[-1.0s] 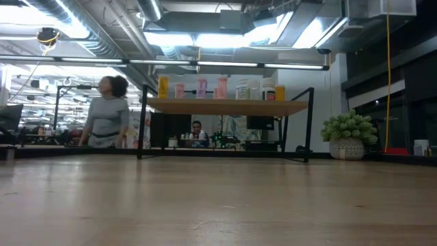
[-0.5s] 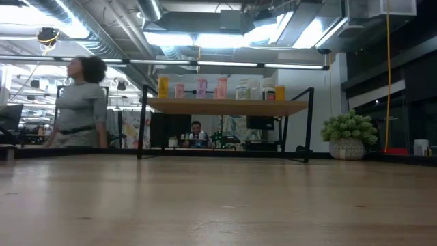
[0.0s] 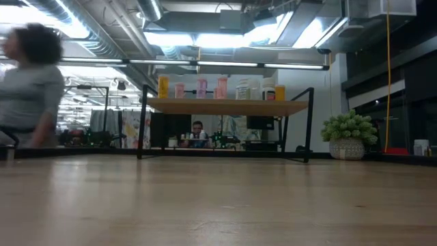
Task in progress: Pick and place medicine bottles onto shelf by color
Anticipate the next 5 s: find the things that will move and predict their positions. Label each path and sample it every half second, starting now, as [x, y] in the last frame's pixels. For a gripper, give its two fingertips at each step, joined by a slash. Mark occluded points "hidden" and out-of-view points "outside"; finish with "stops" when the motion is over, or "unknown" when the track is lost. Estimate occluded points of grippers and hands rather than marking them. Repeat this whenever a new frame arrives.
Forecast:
robot's left gripper: outside outside [174, 16]/[182, 16] [168, 29]/[176, 31] [167, 31]/[176, 34] [167, 31]/[176, 34] [167, 31]/[176, 34] [167, 32]/[176, 34] [169, 33]/[174, 37] [144, 36]/[150, 36] [141, 56]/[146, 49]
robot's right gripper: outside outside [282, 44]/[286, 47] [279, 82]/[283, 85] [283, 85]/[287, 88] [283, 85]/[287, 88] [281, 83]/[288, 88] [281, 71]/[289, 76] [285, 19]/[291, 30] [301, 6]/[301, 25] outside/[328, 22]

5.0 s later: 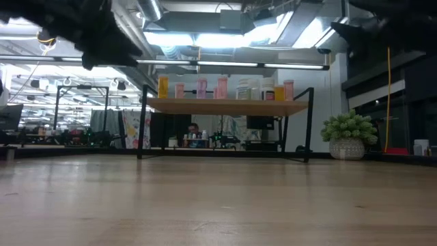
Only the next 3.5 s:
robot's left gripper: [141, 58]/[145, 50] [130, 69]/[130, 60] [120, 64]/[116, 55] stops
robot's right gripper: [345, 0]/[329, 23] [349, 19]/[332, 40] [350, 34]/[333, 52] [355, 44]/[337, 61] [347, 64]/[336, 77] stops

